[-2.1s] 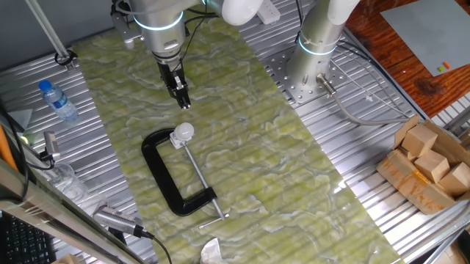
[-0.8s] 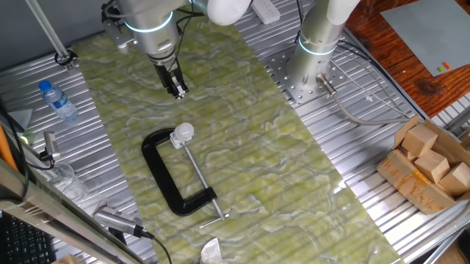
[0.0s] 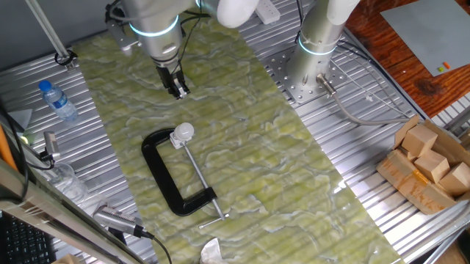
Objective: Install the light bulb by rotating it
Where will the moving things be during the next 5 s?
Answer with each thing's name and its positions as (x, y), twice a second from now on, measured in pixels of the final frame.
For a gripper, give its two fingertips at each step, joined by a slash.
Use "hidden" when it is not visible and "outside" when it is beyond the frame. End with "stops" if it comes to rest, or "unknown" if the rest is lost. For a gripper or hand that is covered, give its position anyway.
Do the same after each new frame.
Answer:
gripper: (182, 98)/(182, 98) (183, 97)/(183, 97) (182, 98)/(182, 98) (182, 98)/(182, 98) (189, 106)/(188, 106) (202, 126)/(192, 119) (206, 136)/(187, 126) (204, 139)/(184, 129) (205, 139)/(181, 129) (203, 138)/(179, 127) (201, 137)/(179, 127)

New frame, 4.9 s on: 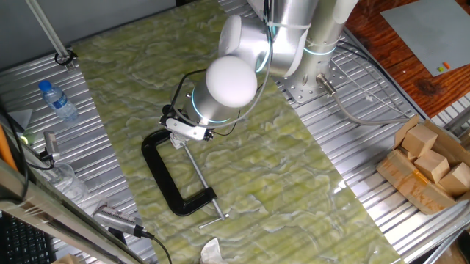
white light bulb: hidden hidden (184, 133) (184, 133) (184, 133) (184, 133) (184, 133) (184, 133) (181, 132) (178, 129) (175, 127)
gripper: (202, 136)/(179, 126) (198, 135)/(180, 128) (196, 136)/(179, 128) (195, 135)/(178, 128) (194, 136)/(178, 129) (194, 135)/(179, 129) (194, 135)/(179, 129) (194, 135)/(179, 129) (194, 135)/(179, 129) (185, 130)/(171, 125) (185, 128)/(171, 122)

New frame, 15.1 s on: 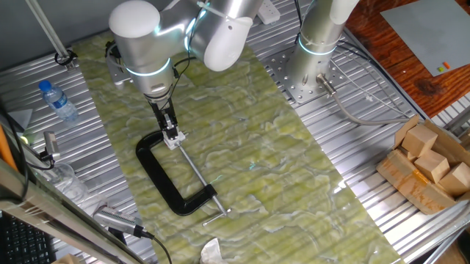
gripper: (177, 136)/(172, 125) (177, 136)/(172, 125) (177, 136)/(172, 125) (177, 136)/(172, 125) (177, 137)/(170, 123) (179, 138)/(167, 120) (182, 135)/(164, 122) (185, 129)/(161, 127) (185, 125)/(160, 131) (184, 122)/(162, 134) (184, 121)/(163, 135)

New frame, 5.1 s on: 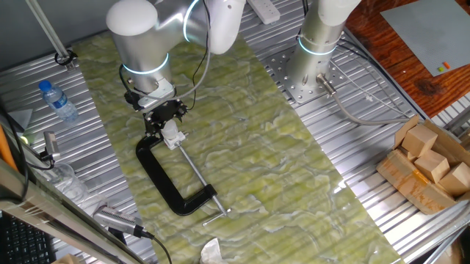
gripper: (184, 121)/(163, 135) (183, 123)/(164, 136) (180, 126)/(168, 134) (180, 126)/(168, 133) (181, 128)/(167, 132) (181, 130)/(167, 130) (180, 132)/(168, 127) (179, 133)/(169, 126) (179, 134)/(170, 125) (181, 134)/(167, 123) (186, 132)/(160, 121)

